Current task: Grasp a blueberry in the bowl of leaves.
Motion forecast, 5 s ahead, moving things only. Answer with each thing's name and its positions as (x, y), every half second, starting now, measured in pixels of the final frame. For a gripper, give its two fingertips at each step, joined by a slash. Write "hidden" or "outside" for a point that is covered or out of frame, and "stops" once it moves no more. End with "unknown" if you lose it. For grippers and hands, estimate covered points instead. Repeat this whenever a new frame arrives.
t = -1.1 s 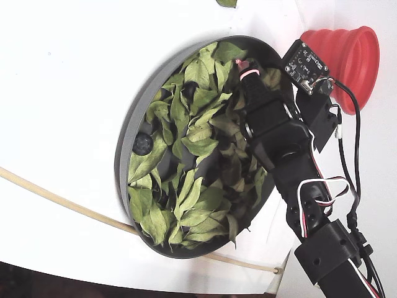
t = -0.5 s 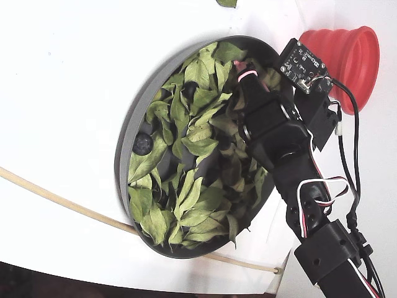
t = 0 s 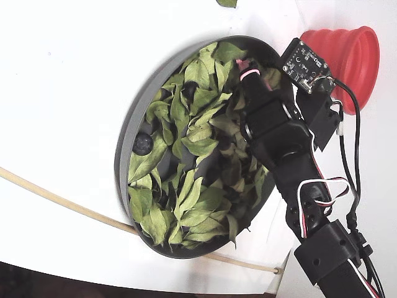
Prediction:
robot gripper: (239, 61)/(248, 63) (240, 64)/(249, 66) (244, 66)/(252, 68) (244, 69)/(253, 71) (239, 69)/(249, 72) (238, 70)/(248, 72) (235, 72)/(245, 74) (237, 72)/(246, 74) (239, 73)/(247, 74) (241, 74)/(249, 75) (243, 74)/(251, 76)

